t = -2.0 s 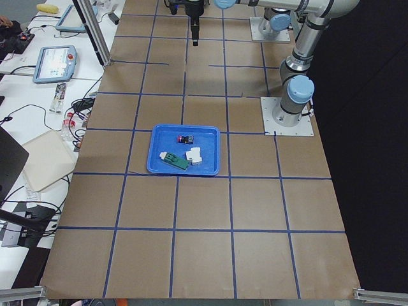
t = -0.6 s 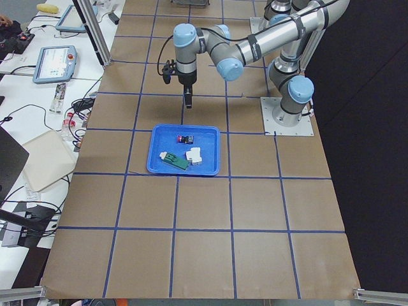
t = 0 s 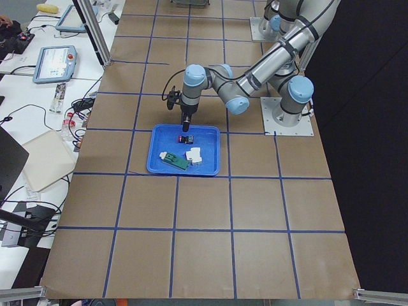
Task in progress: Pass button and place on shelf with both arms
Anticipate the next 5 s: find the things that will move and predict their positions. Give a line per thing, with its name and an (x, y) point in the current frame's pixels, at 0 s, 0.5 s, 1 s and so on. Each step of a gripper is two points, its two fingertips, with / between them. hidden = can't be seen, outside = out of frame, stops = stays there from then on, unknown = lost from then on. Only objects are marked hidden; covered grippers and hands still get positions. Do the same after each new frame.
red and black push button: (186, 139) (186, 139) (186, 139) (186, 139) (186, 139) (186, 139) (184, 134) (176, 108) (167, 83) (166, 55) (179, 25)
robot's left gripper: (185, 132)/(187, 118) (185, 141)/(187, 127) (189, 145)/(190, 131) (193, 147)/(194, 134) (192, 147)/(193, 135) (190, 146)/(192, 135) (190, 145)/(191, 138) (187, 143)/(188, 137) (171, 110)/(174, 105) (166, 61)/(172, 57) (175, 32)/(182, 31)

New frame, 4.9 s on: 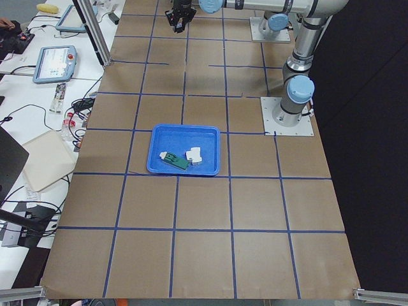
robot's left gripper: (174, 33)/(182, 31) (177, 30)/(184, 31) (178, 26)/(186, 27) (181, 22)/(188, 23) stops
robot's right gripper: outside (189, 0)/outside (189, 8)/(178, 7) (188, 16)/(175, 17) (194, 13)/(180, 14) (204, 10)/(188, 11) (204, 10)/(188, 10) (197, 9)/(180, 8) (193, 9)/(176, 8) (195, 13)/(178, 13) (192, 17)/(178, 17)

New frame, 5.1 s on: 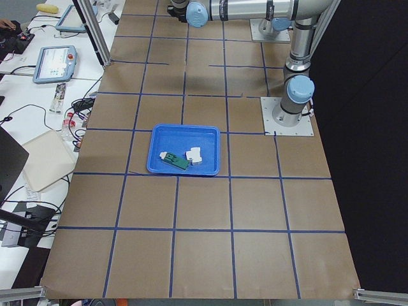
robot's left gripper: (181, 21)/(188, 22) (179, 21)/(187, 22) (173, 18)/(190, 20) (172, 17)/(190, 18) (174, 16)/(192, 13) (175, 17)/(191, 11) (176, 23)/(188, 15) (184, 33)/(190, 22) (191, 37)/(194, 25) stops
robot's right gripper: (191, 18)/(179, 18) (188, 18)/(181, 18) (187, 17)/(180, 17) (184, 15)/(177, 14) (181, 0)/outside outside outside outside outside outside outside

